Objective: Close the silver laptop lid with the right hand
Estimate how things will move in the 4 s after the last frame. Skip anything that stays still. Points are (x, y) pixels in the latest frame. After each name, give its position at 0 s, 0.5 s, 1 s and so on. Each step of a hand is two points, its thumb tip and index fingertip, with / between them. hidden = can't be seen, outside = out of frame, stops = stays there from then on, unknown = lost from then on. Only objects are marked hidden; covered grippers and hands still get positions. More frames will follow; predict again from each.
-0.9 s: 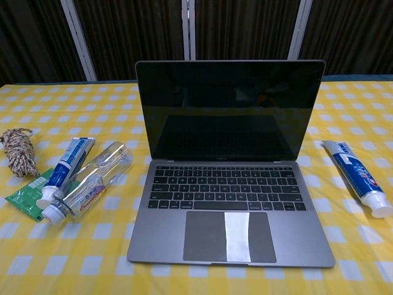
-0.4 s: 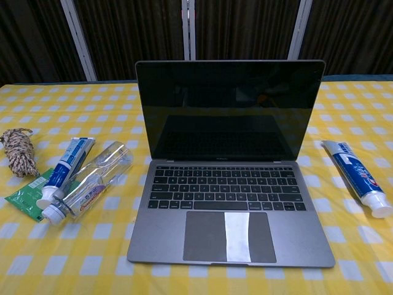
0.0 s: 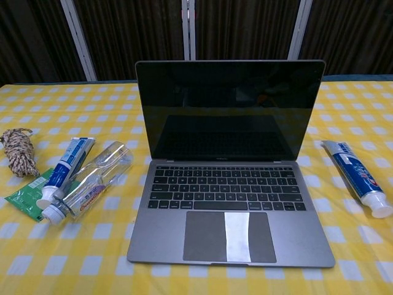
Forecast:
silver laptop: (230, 164) (230, 164) (230, 164) (230, 168) (231, 193) (231, 212) stops
right robot hand: outside (341, 23)/(284, 27) (317, 36)/(265, 52) (317, 47)/(263, 69) (314, 93)/(252, 122) (308, 170)/(242, 194) (315, 204)/(257, 223) (320, 200)/(264, 212) (320, 163)/(262, 168)

